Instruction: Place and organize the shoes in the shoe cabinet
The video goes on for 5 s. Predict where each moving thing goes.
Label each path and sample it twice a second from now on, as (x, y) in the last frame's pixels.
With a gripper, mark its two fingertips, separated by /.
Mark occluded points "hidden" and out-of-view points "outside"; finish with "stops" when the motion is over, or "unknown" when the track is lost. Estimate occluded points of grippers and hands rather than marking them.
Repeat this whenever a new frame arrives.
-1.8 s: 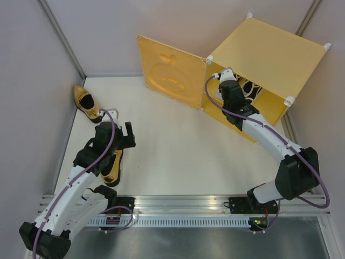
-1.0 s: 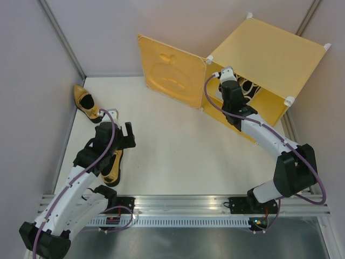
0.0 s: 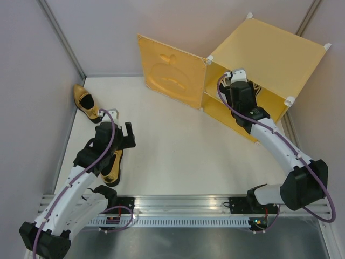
gold loafer: (114, 158) (114, 158) (114, 158) (114, 158) (114, 158) (114, 158) (114, 158) (114, 158) (114, 159) (154, 147) (197, 154)
robot's left gripper: (114, 138)/(133, 136) (114, 138)/(133, 136) (114, 138)/(133, 136) (114, 138)/(133, 136) (114, 138)/(133, 136) (114, 139)/(133, 137) (110, 152)/(128, 145) (111, 161)/(127, 153) (123, 160)/(127, 159) (160, 151)/(160, 151) (201, 159)/(203, 160)
robot's right gripper: (236, 99)/(250, 96) (241, 98)/(249, 100) (239, 103)/(245, 105) (243, 98)/(249, 100) (238, 101)/(250, 104) (227, 118)/(245, 117) (225, 140)/(243, 136) (225, 146)/(242, 141) (226, 148)/(243, 142) (227, 148)/(244, 144) (228, 147)/(246, 144)

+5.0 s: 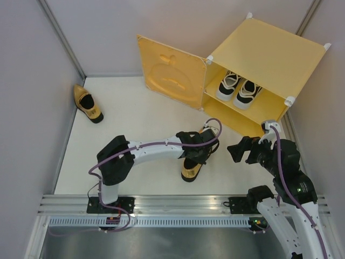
gold loafer: (197, 154) (197, 154) (197, 154) (197, 154) (197, 154) (200, 152) (216, 139) (229, 131) (242, 128) stops
robot's left gripper: (201, 159)/(203, 160) (198, 149)/(214, 156) (149, 123)/(167, 122) (121, 144)/(138, 139) stops
robot's right gripper: (228, 147)/(246, 144) (230, 149)/(248, 147) (227, 150)/(244, 150) (207, 156)/(223, 152) (179, 171)/(190, 161) (179, 172)/(185, 166) (194, 161)/(194, 161) (215, 145)/(215, 145) (226, 142)/(227, 141) (227, 140)/(236, 136) (223, 131)/(241, 134)

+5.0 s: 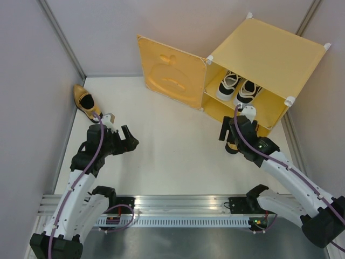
gold loafer: (243, 129) (243, 128) (245, 126) (250, 121) (255, 116) (256, 115) (257, 115) (257, 114) (259, 113) stops
robot's right gripper: (223, 132)/(241, 134) (228, 145)/(244, 153) (228, 141)/(242, 148) (233, 139)/(245, 145) (239, 132)/(251, 137) (238, 129)/(252, 136) (235, 138)/(248, 144) (240, 139)/(245, 141) (244, 135)/(249, 138) stops

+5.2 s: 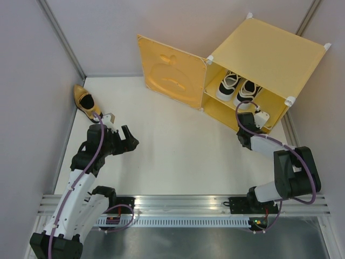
gold loafer: (88, 104) (88, 104) (88, 104) (88, 104) (88, 104) (88, 104) (89, 104) (89, 104) (111, 119) (154, 138) (184, 150)
robot's left gripper: (121, 145)/(137, 141) (121, 145)/(137, 141) (121, 145)/(137, 141) (121, 145)/(137, 141) (118, 146)/(135, 141) (103, 124)/(119, 114) (89, 116)/(102, 105) (92, 116)/(101, 110) (109, 130)/(120, 125) (142, 155)/(154, 154) (173, 161)/(184, 167)
robot's right gripper: (245, 132)/(249, 135) (243, 132)/(249, 135) (241, 131)/(247, 134) (232, 132)/(244, 137) (223, 139)/(239, 140) (223, 148)/(239, 144) (224, 151)/(238, 146) (224, 150)/(239, 146) (225, 147)/(241, 144) (226, 144)/(242, 142) (227, 147)/(243, 145)

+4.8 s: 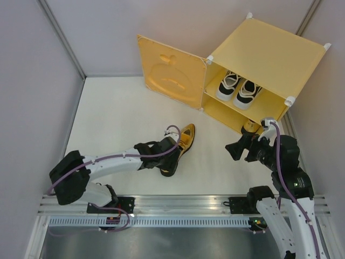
gold loafer: (178, 150) (196, 149) (196, 150) (196, 150) (196, 150) (196, 150) (199, 145) (202, 138) (211, 133) (224, 129) (232, 123)
robot's left gripper: (163, 163)/(175, 167) (180, 159)/(191, 165) (180, 142)/(197, 150) (132, 128)/(148, 125) (122, 141)/(138, 137) (119, 141)/(135, 137) stops
robot's right gripper: (226, 146)/(242, 144) (227, 148)/(243, 147) (225, 148)/(241, 147) (215, 142)/(230, 142) (188, 155)/(205, 152) (170, 162)/(183, 157) (178, 160)/(185, 157) (191, 152)/(191, 152) (207, 140)/(207, 140) (218, 134)/(218, 134) (226, 127)/(227, 127)

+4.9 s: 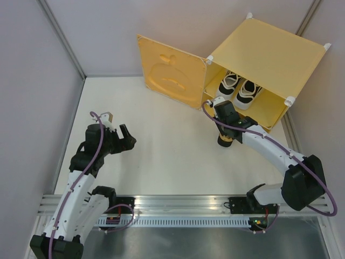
gold loafer: (232, 122) (232, 126) (232, 127) (231, 125) (231, 121) (230, 121) (230, 119) (232, 117) (236, 114) (239, 111) hidden
robot's right gripper: (226, 127)/(226, 127) (220, 131)/(237, 130) (220, 145)/(236, 149) (222, 142)/(229, 144) (233, 132)/(235, 133) (219, 129)/(233, 134) (217, 129)/(230, 136) (221, 126)/(231, 131) (222, 126)/(233, 129) (233, 122)/(243, 124) (235, 120)/(243, 122)

